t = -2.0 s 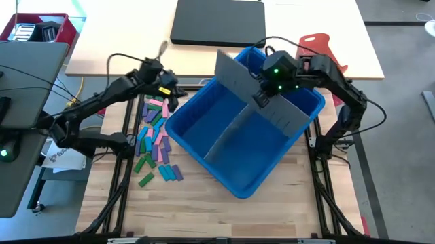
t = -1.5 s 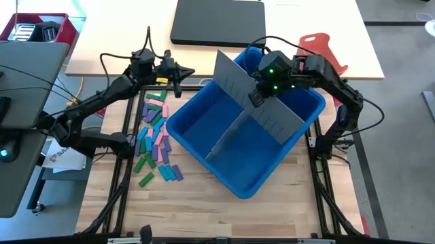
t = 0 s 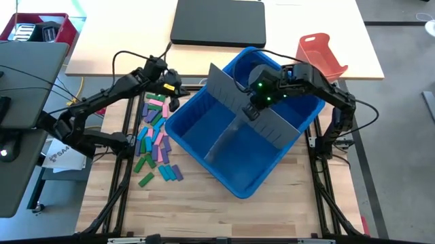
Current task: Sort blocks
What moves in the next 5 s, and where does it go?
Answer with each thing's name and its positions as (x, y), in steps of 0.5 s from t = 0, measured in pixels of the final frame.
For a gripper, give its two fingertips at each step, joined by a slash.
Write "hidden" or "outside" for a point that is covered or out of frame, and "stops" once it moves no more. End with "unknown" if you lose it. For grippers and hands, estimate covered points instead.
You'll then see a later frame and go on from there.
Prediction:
blue plastic bin: (245, 121) (247, 125) (248, 129) stops
gray slotted divider: (251, 107) (253, 109) (254, 112) (255, 114) (259, 115) stops
robot's left gripper: (190, 95)/(190, 95) (192, 116)/(192, 116) (201, 89)/(201, 89) (207, 81)/(207, 82) (207, 80)/(207, 83) (207, 82)/(207, 84) (213, 77)/(213, 79) (224, 70)/(223, 74) (222, 71)/(216, 79) (229, 69)/(225, 76) (230, 75)/(229, 77)
robot's right gripper: (250, 105)/(250, 105) (255, 103)/(255, 103) (255, 110)/(255, 110) (256, 110)/(256, 110) (261, 110)/(261, 110) (266, 118)/(266, 118) stops

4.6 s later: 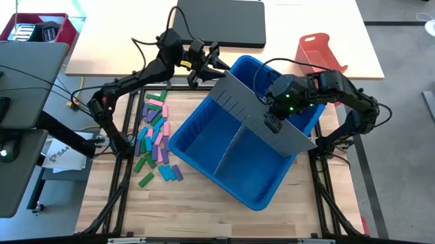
robot's left gripper: (230, 68)/(226, 74) (230, 76)/(229, 76) (226, 77)/(226, 77) (224, 77)/(224, 77) (224, 77)/(224, 77) (225, 77)/(225, 77) (225, 78)/(225, 78) (225, 77)/(225, 77) (226, 76)/(225, 76) (221, 67)/(221, 67) (220, 73)/(220, 73)
robot's right gripper: (265, 116)/(265, 116) (265, 116)/(265, 116) (267, 124)/(270, 119) (278, 142)/(282, 137) (289, 165)/(296, 160) (295, 163)/(303, 157) (296, 146)/(302, 139) (295, 147)/(300, 140) (294, 146)/(294, 146) (299, 128)/(299, 128) (298, 128)/(298, 128)

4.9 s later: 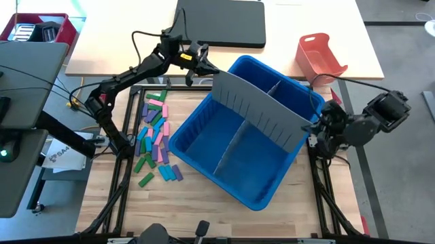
gray slotted divider: (260, 111) (257, 113) (255, 114) (254, 112) (253, 113) stops
robot's left gripper: (221, 74)/(221, 74) (216, 81)/(216, 81) (214, 79)/(214, 79) (213, 77)/(213, 77) (210, 76)/(210, 76) (210, 78)/(210, 78) stops
robot's right gripper: (300, 127)/(300, 127) (295, 135)/(295, 135) (295, 131)/(295, 131) (294, 129)/(294, 129) (294, 131)/(294, 131) (293, 138)/(293, 138) stops

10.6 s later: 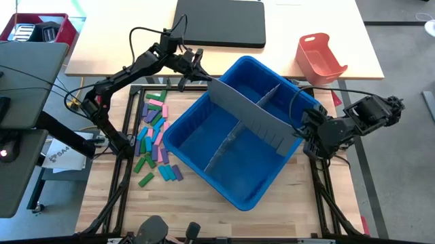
blue plastic bin: (243, 131) (243, 131) (243, 131) (245, 133) (247, 134) (248, 136) (248, 137) (248, 137) (248, 137) (248, 137) (252, 142)
gray slotted divider: (252, 117) (253, 115) (251, 115) (252, 119) (253, 123) (254, 127) (255, 128) (256, 129) (258, 130) (258, 130) (263, 135)
long gray divider: (241, 127) (241, 127) (241, 127) (243, 129) (244, 131) (246, 133) (246, 133) (247, 133) (247, 134) (247, 134) (249, 138)
robot's left gripper: (213, 80)/(212, 80) (213, 80)/(213, 80) (213, 80)/(213, 80) (213, 86)/(213, 86) (214, 93)/(214, 93) (218, 99)/(218, 99) (220, 92)/(218, 98) (229, 114)/(228, 118) (231, 115)/(230, 119) (229, 116)/(228, 120) (229, 121)/(228, 124)
robot's right gripper: (291, 134)/(291, 134) (293, 131)/(293, 131) (290, 138)/(290, 138) (291, 141)/(291, 141) (291, 150)/(291, 149) (293, 142)/(295, 137) (278, 128)/(281, 122) (274, 122)/(277, 115) (258, 124)/(262, 115) (264, 128)/(265, 127) (272, 135)/(272, 135)

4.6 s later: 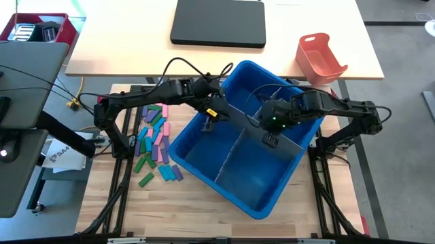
blue plastic bin: (248, 137) (253, 143) (255, 145) (255, 145) (255, 145) (256, 146) (256, 146) (257, 147) (260, 152) (264, 157) (264, 157)
gray slotted divider: (258, 130) (264, 136) (266, 138) (266, 138) (267, 138) (268, 138) (268, 138) (268, 139) (270, 142) (269, 145) (269, 146)
long gray divider: (247, 134) (250, 139) (251, 141) (251, 141) (252, 141) (253, 142) (253, 142) (253, 143) (257, 148) (260, 152) (258, 152)
robot's left gripper: (229, 116)/(228, 120) (230, 125)/(228, 128) (251, 145)/(249, 148) (255, 149)/(253, 152) (249, 152)/(247, 154) (246, 137)/(245, 141) (249, 131)/(248, 135) (249, 127)/(249, 128) (247, 124)/(247, 124) (236, 134)/(236, 134) (234, 135)/(234, 135)
robot's right gripper: (265, 129)/(265, 129) (272, 135)/(272, 135) (272, 134)/(272, 134) (272, 135)/(272, 134) (276, 137)/(276, 137) (271, 138)/(272, 134) (264, 133)/(265, 129) (269, 137)/(269, 137) (276, 139)/(276, 139) (278, 146)/(278, 146) (279, 145)/(279, 145)

